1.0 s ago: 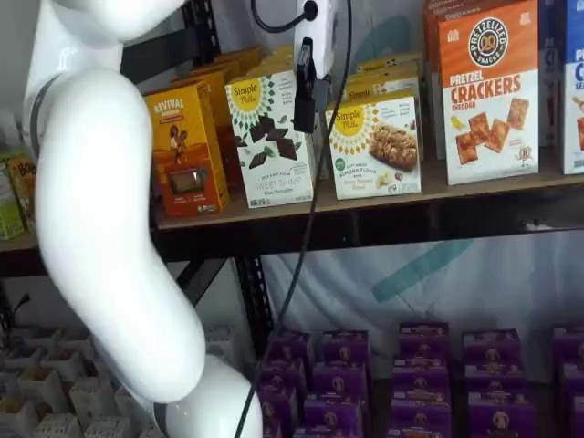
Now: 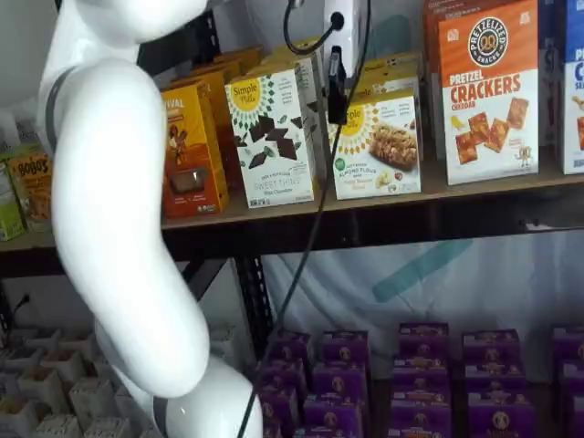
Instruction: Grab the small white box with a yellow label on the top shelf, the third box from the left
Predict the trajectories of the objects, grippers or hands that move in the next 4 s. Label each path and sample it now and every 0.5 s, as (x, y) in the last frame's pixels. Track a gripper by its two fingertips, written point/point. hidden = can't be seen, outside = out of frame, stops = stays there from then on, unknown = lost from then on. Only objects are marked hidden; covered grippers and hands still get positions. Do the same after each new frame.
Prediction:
white and yellow almond flour bars box: (374, 146) (374, 146) (374, 146) (373, 146) (372, 146) (372, 146) (359, 153) (345, 159) (334, 164)
gripper: (338, 121)/(347, 89) (350, 129)/(358, 105) (352, 136)/(360, 116) (353, 139)/(359, 122) (353, 140)/(357, 127) (352, 140)/(356, 130) (345, 138)/(349, 129) (327, 141)/(331, 133) (311, 153)/(317, 144)

